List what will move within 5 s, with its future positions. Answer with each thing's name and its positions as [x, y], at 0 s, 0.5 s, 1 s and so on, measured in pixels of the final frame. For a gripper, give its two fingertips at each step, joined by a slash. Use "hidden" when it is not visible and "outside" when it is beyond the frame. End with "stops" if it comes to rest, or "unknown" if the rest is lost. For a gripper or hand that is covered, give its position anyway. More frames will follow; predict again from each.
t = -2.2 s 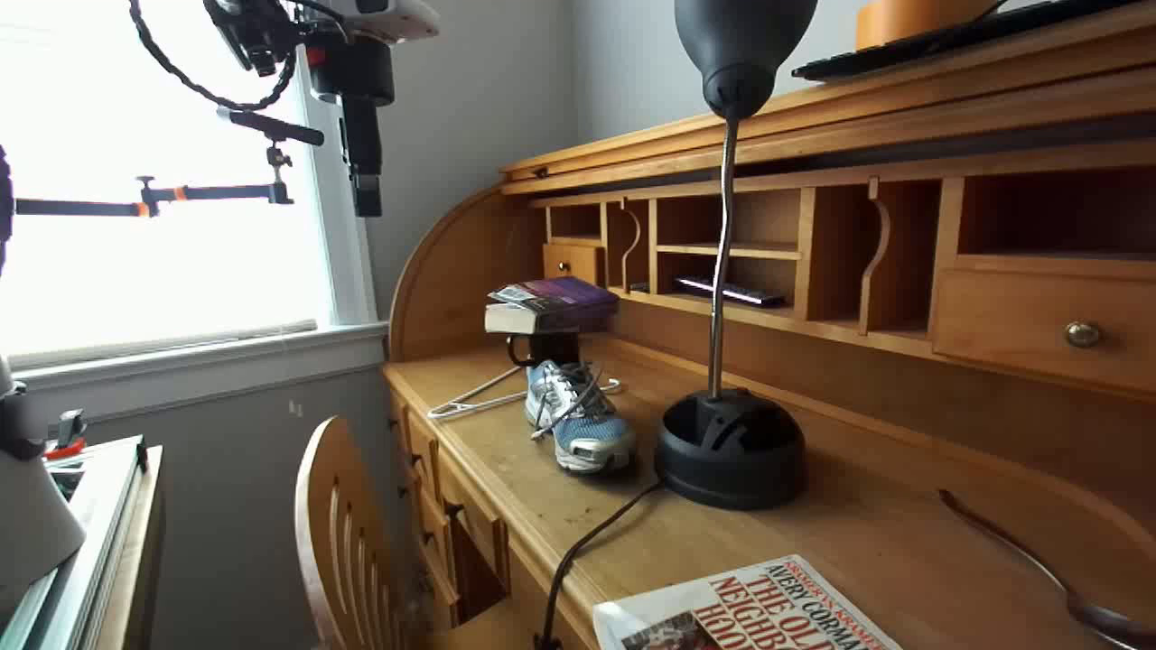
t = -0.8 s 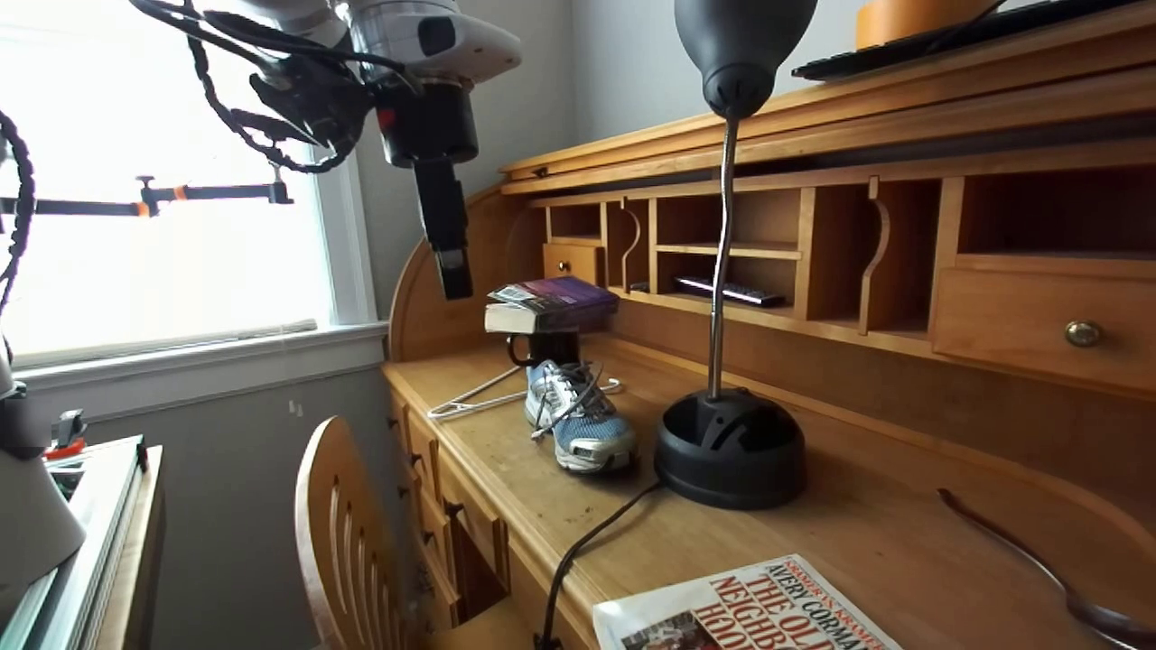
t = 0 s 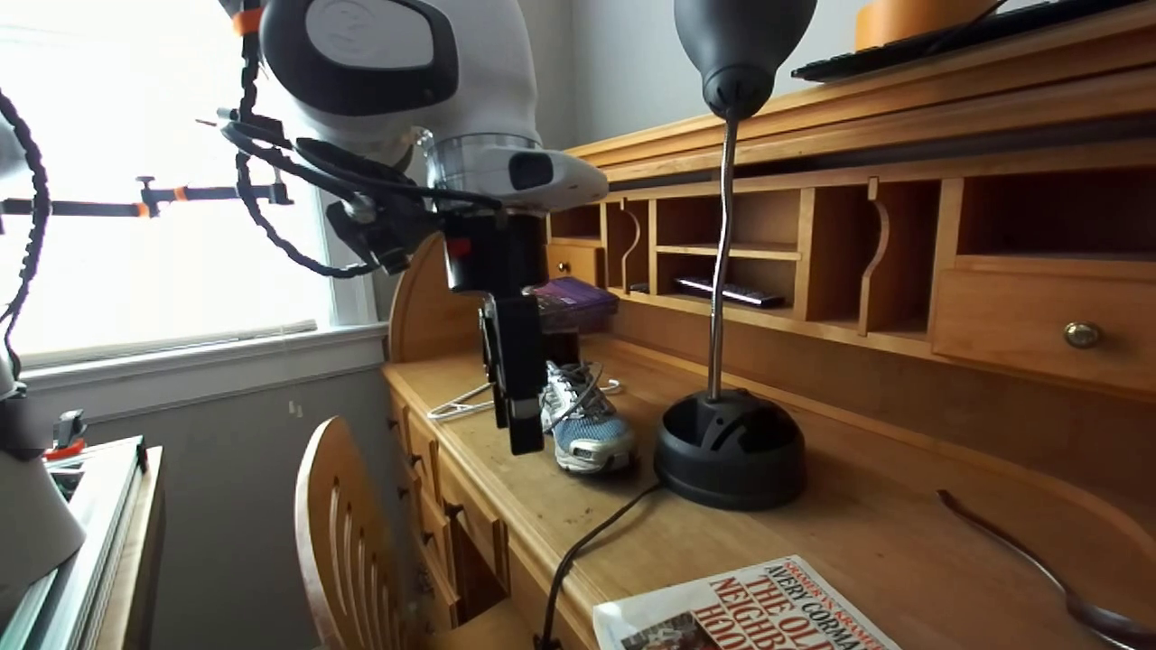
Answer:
gripper: [533, 453]/[513, 430] [578, 533]/[549, 496] [616, 573]/[580, 539] [608, 594]/[571, 568] [613, 601]/[575, 584] [616, 613]/[576, 599] [627, 628]/[584, 616] [642, 639]/[595, 627] [651, 648]/[603, 636] outside outside

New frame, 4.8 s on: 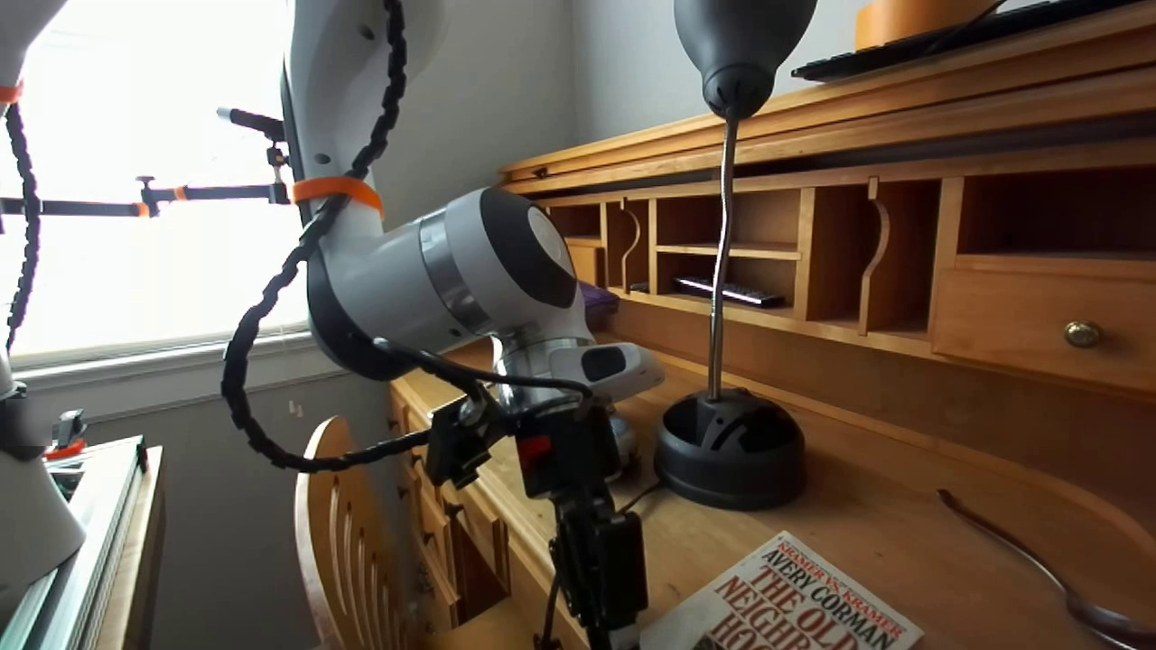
white paperback book with red title: [759, 636] [762, 636] [743, 596] [726, 607] [721, 617] [721, 617] [721, 617] [721, 617] [721, 617] [732, 617] [744, 617]
gripper: outside outside [627, 579]/[614, 573] [619, 486]/[608, 483] [615, 478]/[593, 471] [596, 509]/[555, 501] [592, 570]/[556, 569] [602, 590]/[571, 593] [602, 601]/[572, 605] [628, 616]/[590, 621] [641, 648]/outside

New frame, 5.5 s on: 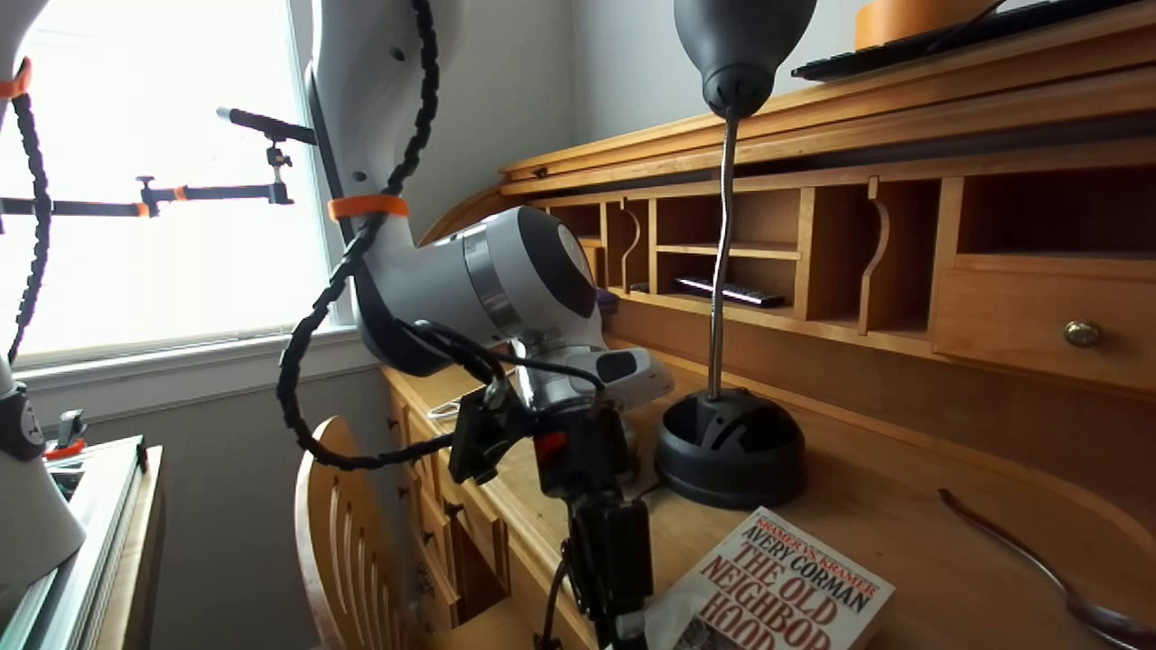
white paperback book with red title: [755, 617] [737, 595] [719, 573] [708, 571] [697, 572] stops
gripper: outside outside [621, 591]/[608, 588] [625, 491]/[615, 488] [626, 448]/[617, 446] [620, 470]/[598, 450] [622, 489]/[606, 460] [610, 492]/[609, 490] [600, 544]/[600, 544] [637, 550]/[636, 549] [655, 583]/[654, 582]

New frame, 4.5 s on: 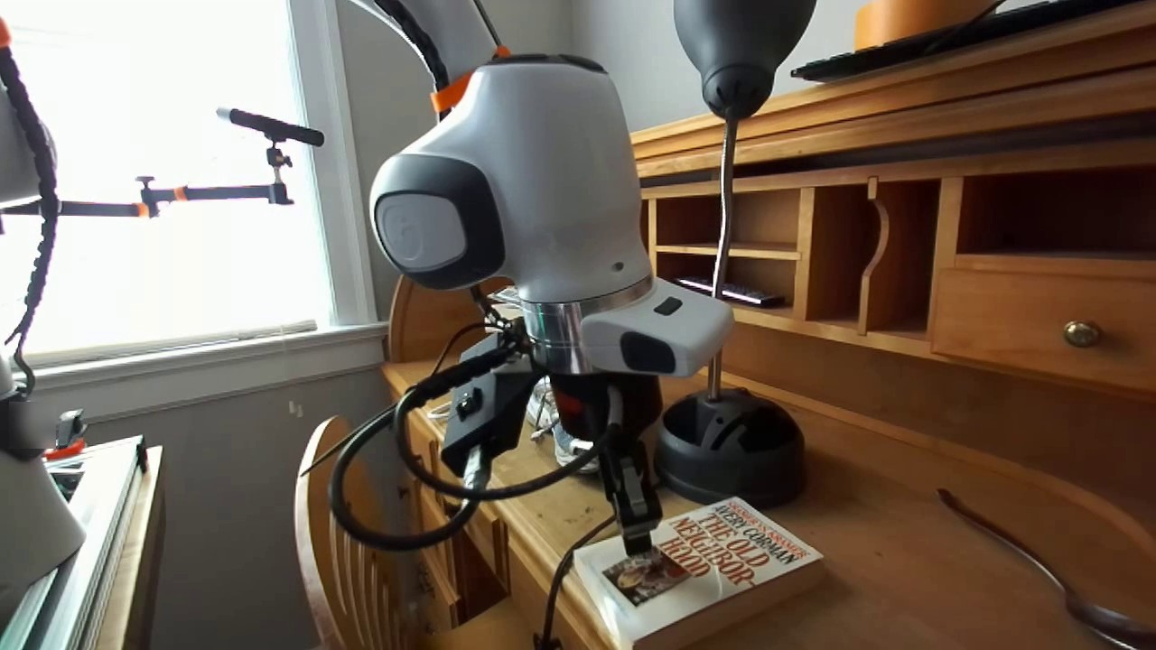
white paperback book with red title: [695, 572] [695, 579] [695, 586] [692, 596] stops
gripper: [639, 550]/[639, 549] [656, 584]/[655, 583] [661, 603]/[661, 602] [663, 620]/[662, 619] [674, 641]/[673, 640] [693, 598]/[686, 574] [640, 565]/[623, 513] [604, 561]/[578, 518] [602, 559]/[563, 536] [605, 567]/[559, 559] [615, 584]/[564, 588]

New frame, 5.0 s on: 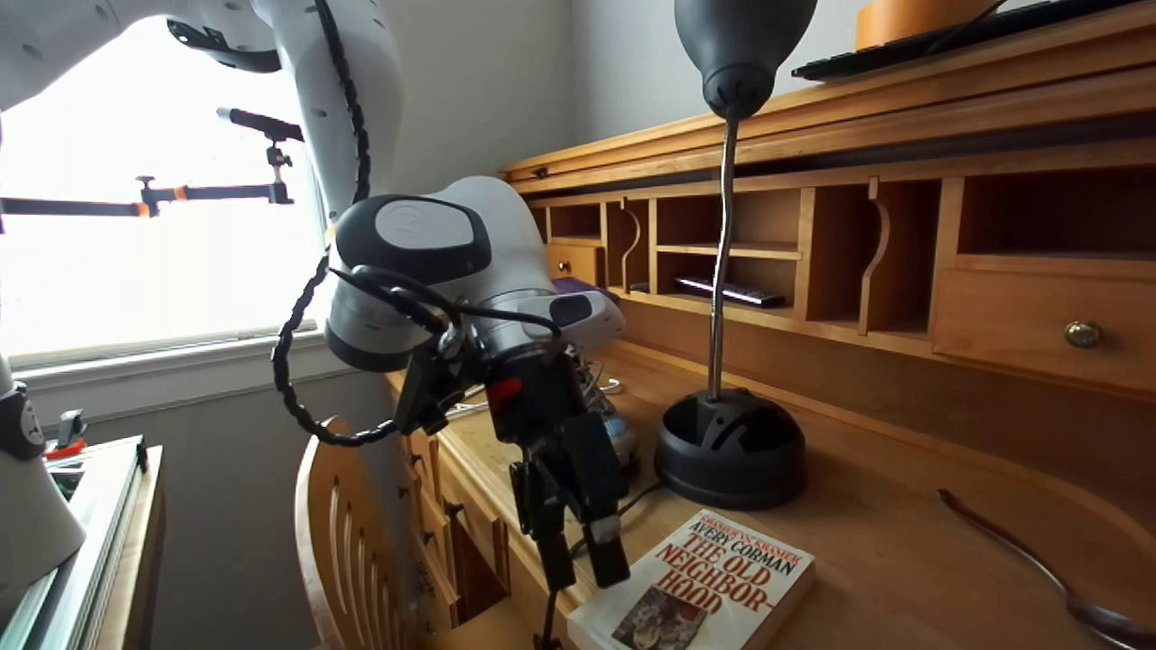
white paperback book with red title: [690, 599] [690, 599] [690, 599] [690, 599] [690, 599] [693, 599] [715, 594] [720, 596] [692, 568] [674, 546] [665, 554]
gripper: [615, 584]/[564, 588] [632, 599]/[578, 611] [635, 609]/[581, 623] [634, 612]/[579, 626] [644, 632]/[588, 644] outside outside outside [626, 607]/[609, 609] [585, 534]/[571, 535] [585, 486]/[573, 486]

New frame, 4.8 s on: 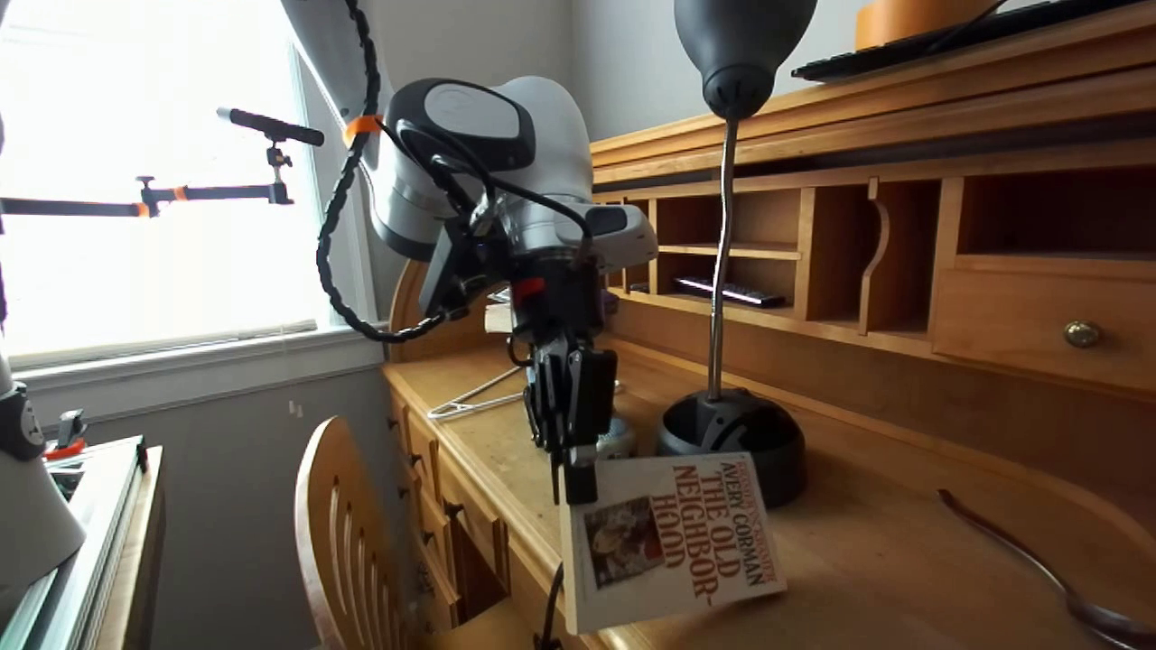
white paperback book with red title: [670, 540] [659, 572] [659, 572] [659, 572] [659, 572] [659, 572] [660, 573] [662, 574] [670, 574] [687, 572] [679, 548]
gripper: [585, 505]/[571, 505] [597, 459]/[586, 458] [584, 481]/[569, 474] [569, 503]/[533, 487] [575, 537]/[527, 532] [593, 559]/[542, 560] [602, 569]/[551, 571] [600, 592]/[556, 592] [603, 606]/[579, 606] [610, 596]/[594, 596] [613, 576]/[599, 576]

